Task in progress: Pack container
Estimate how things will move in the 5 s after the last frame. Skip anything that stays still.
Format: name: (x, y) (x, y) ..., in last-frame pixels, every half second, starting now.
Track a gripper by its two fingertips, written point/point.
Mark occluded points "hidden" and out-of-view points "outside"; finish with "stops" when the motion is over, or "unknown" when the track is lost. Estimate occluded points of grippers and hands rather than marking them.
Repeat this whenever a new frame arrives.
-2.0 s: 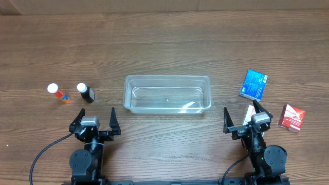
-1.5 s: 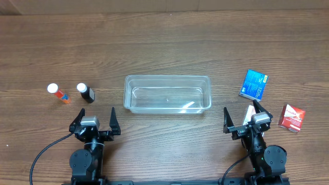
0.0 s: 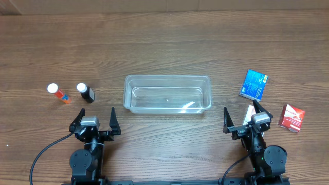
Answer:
dark bottle with white cap: (86, 93) (86, 93) (86, 93) (86, 93) (86, 93) (87, 94) (88, 94) (90, 95) hidden (134, 92) (131, 90)
robot's left gripper: (85, 111)/(113, 109) (85, 112)/(113, 109) (73, 97)/(104, 91) (50, 79)/(84, 68) (72, 88)/(99, 80) (71, 96)/(97, 87) (80, 92)/(89, 89) (101, 82)/(108, 81) (135, 86)/(141, 85) (127, 89)/(143, 87) (91, 65)/(123, 58)
robot's right gripper: (224, 110)/(253, 103) (226, 109)/(254, 104) (225, 80)/(254, 77) (244, 80)/(274, 83) (242, 80)/(272, 84) stops

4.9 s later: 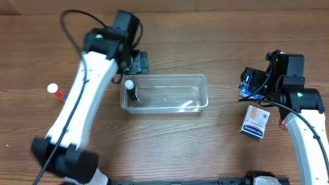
orange tube with white cap: (59, 94) (59, 94) (59, 94) (59, 94) (60, 95) (109, 79) hidden hidden (125, 102) stops
robot's left gripper: (113, 72)/(142, 69) (22, 88)/(53, 70) (47, 99)/(72, 84) (52, 98)/(65, 91) (58, 98)/(63, 95) (105, 87)/(112, 86) (123, 101)/(129, 100) (128, 103)/(133, 102) (122, 107)/(138, 104) (108, 76)/(138, 71) (56, 69)/(88, 57)
robot's right gripper: (242, 80)/(271, 85) (242, 80)/(271, 85) (242, 80)/(271, 85) (242, 80)/(271, 85) (242, 80)/(271, 85) (242, 80)/(271, 85) (242, 80)/(271, 85) (242, 80)/(271, 85) (242, 80)/(271, 85) (242, 82)/(271, 88) (254, 69)/(282, 78)

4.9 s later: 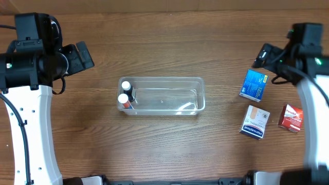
orange tube with white cap: (125, 102) (125, 102) (125, 102) (125, 102) (125, 102) (125, 102) (127, 102) (130, 102) (132, 103) stops
blue box: (253, 85) (253, 85) (253, 86) (234, 75) (201, 80) (188, 90) (189, 93) (189, 95) stops
clear plastic container: (161, 96) (161, 96) (161, 96) (161, 96) (161, 96) (161, 95) (163, 95) (166, 96) (169, 96) stops
robot's right gripper: (261, 61)/(292, 71) (243, 84)/(268, 92) (244, 89)/(261, 95) (242, 70)/(263, 74) (184, 93)/(202, 90) (182, 97)/(199, 94) (185, 103)/(204, 100) (186, 99)/(210, 95) (262, 93)/(293, 107) (243, 116)/(269, 128) (241, 122)/(260, 130)

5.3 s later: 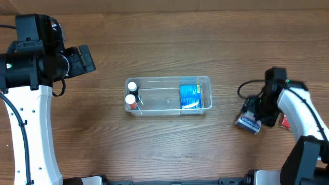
white Hansaplast box: (252, 118) (203, 100) (173, 90) (171, 94) (169, 97) stops
red Panadol box: (292, 118) (292, 118) (292, 118) (292, 118) (292, 118) (292, 118) (292, 118) (283, 115) (241, 103) (199, 91) (190, 92)
robot's right gripper: (243, 116)/(262, 125) (189, 85)/(208, 84) (165, 98)/(183, 95) (164, 97)/(181, 96) (161, 99)/(185, 96) (274, 68)/(305, 85) (290, 111)/(317, 129) (283, 117)/(302, 130) (284, 91)/(302, 101) (185, 93)/(202, 91) (180, 103)/(204, 100)

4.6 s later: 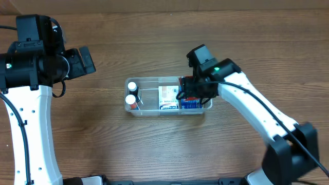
red Panadol box: (191, 88) (190, 93) (189, 96) stops
robot's left gripper: (57, 74)/(90, 63) (57, 74)/(90, 63) (58, 70)/(92, 61) (66, 120)/(102, 116) (74, 137)/(107, 133) (74, 137)/(107, 133) (74, 137)/(107, 133) (74, 137)/(107, 133) (74, 137)/(107, 133) (72, 119)/(106, 118) (85, 107)/(115, 109)
robot's right gripper: (184, 97)/(201, 95) (182, 102)/(206, 100) (233, 47)/(263, 52) (242, 98)/(273, 103) (242, 112)/(273, 117) (223, 110)/(251, 103) (225, 110)/(254, 103) stops

